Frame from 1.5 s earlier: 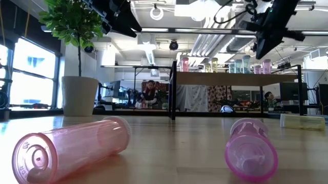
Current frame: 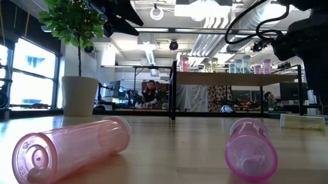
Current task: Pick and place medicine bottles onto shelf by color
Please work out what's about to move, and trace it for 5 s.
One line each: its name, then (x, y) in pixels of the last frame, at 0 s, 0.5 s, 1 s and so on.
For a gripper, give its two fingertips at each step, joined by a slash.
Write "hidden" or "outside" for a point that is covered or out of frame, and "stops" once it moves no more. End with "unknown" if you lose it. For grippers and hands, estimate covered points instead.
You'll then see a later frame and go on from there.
yellow medicine bottle: (302, 122) (302, 122) (300, 122) (296, 122) (236, 117) (143, 115) (116, 115) (107, 116) stops
robot's left gripper: (139, 35)/(144, 27) (139, 35)/(144, 26) (139, 35)/(144, 26) (139, 35)/(144, 26) (139, 35)/(144, 26) (138, 37)/(143, 28) (117, 53)/(124, 47) (105, 60)/(111, 54) (101, 82)/(107, 79) (98, 104)/(104, 105) (109, 108)/(116, 109)
robot's right gripper: (312, 88)/(318, 95) (296, 92)/(301, 97) (310, 115)/(312, 116) (316, 131)/(317, 129) (315, 131)/(316, 130) (317, 131)/(318, 131) (314, 131)/(316, 131) (311, 131)/(314, 130) (308, 130)/(312, 130) (305, 130)/(310, 130) (303, 129)/(308, 129)

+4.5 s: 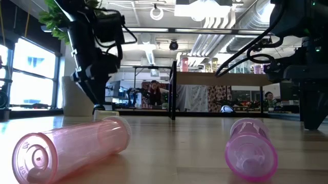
yellow medicine bottle: (107, 116) (107, 116) (107, 116) (107, 115) (111, 91) (112, 48) (126, 29) (148, 26) (170, 24) (178, 23) (177, 23)
robot's left gripper: (98, 104)/(104, 105) (109, 108)/(116, 109) (107, 119)/(113, 121) (110, 121)/(112, 121) (123, 104)/(126, 101) (116, 61)/(123, 54) (156, 34)/(163, 29) (175, 47)/(179, 42) (187, 39)/(190, 34) (188, 34)/(191, 29) (185, 40)/(188, 35)
robot's right gripper: (305, 130)/(310, 130) (303, 129)/(308, 129) (300, 129)/(305, 129) (297, 128)/(302, 128) (271, 116)/(274, 121) (222, 47)/(223, 64) outside/(202, 4) outside outside outside outside

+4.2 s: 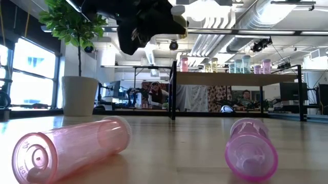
yellow medicine bottle: (179, 22) (178, 23) (176, 24) (176, 23) (178, 21) (179, 22) (180, 25) (185, 28) (189, 31) (191, 31) (191, 25)
robot's left gripper: (189, 34)/(191, 29) (187, 36)/(190, 31) (185, 41)/(188, 36) (186, 35)/(190, 30) (190, 30)/(192, 25) (190, 31)/(192, 26) (189, 34)/(192, 27) (184, 48)/(192, 31) (179, 58)/(186, 42) (178, 53)/(183, 39) (178, 51)/(184, 39)
robot's right gripper: outside outside (183, 4)/(173, 2) (177, 9)/(168, 6) (177, 12)/(168, 9) (175, 14)/(170, 12) (176, 16)/(171, 14) (182, 23)/(178, 21) (181, 21)/(180, 21) (181, 22)/(184, 25) (183, 10)/(189, 13)

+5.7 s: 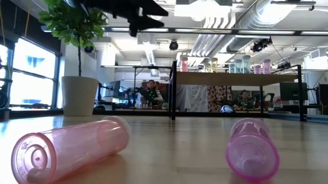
yellow medicine bottle: hidden (252, 7) hidden hidden hidden hidden (235, 16) (227, 15) (218, 36) (217, 49) (218, 59)
robot's left gripper: (164, 25)/(169, 16) (150, 13)/(154, 5) stops
robot's right gripper: outside (247, 2)/(251, 5) outside/(240, 1) outside outside outside outside/(236, 6) (221, 4)/(224, 9) (212, 25)/(217, 28) (214, 44)/(219, 47) (214, 52)/(220, 55)

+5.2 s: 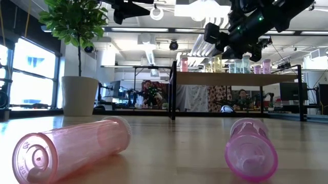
robot's left gripper: (150, 13)/(154, 4) (150, 14)/(154, 5) (150, 14)/(154, 5) (150, 14)/(154, 5) (150, 14)/(154, 5) (150, 14)/(154, 5) (150, 14)/(154, 5) (147, 20)/(151, 12) (135, 20)/(137, 8) (111, 19)/outside (83, 13)/outside
robot's right gripper: (213, 56)/(218, 58) (213, 57)/(218, 59) (212, 57)/(218, 60) (210, 54)/(216, 57) (211, 57)/(217, 59) (211, 57)/(218, 60) (210, 53)/(220, 58) (203, 40)/(212, 47) (199, 7)/(207, 16) outside/(210, 4) outside/(209, 2)

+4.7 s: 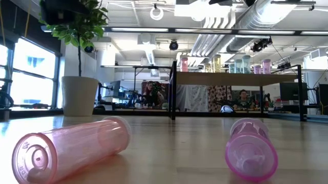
pink medicine bottle: (72, 149) (72, 149) (72, 149) (72, 149) (72, 149) (72, 149) (72, 149) (72, 147) (72, 140) (73, 139) (122, 93)
robot's left gripper: (97, 15)/outside outside outside outside outside (107, 62)/(135, 38) (103, 109)/(142, 83) (101, 166)/(147, 148) (72, 178)/(99, 178) (74, 179)/(82, 182) (127, 115)/(137, 110)
robot's right gripper: outside/(209, 3) outside/(208, 0) outside/(214, 7) outside/(215, 10) (216, 8)/(221, 17) (219, 13)/(224, 20) (219, 18)/(225, 24) (219, 20)/(226, 26) (219, 20)/(226, 26) (219, 20)/(226, 26) (219, 14)/(223, 22)

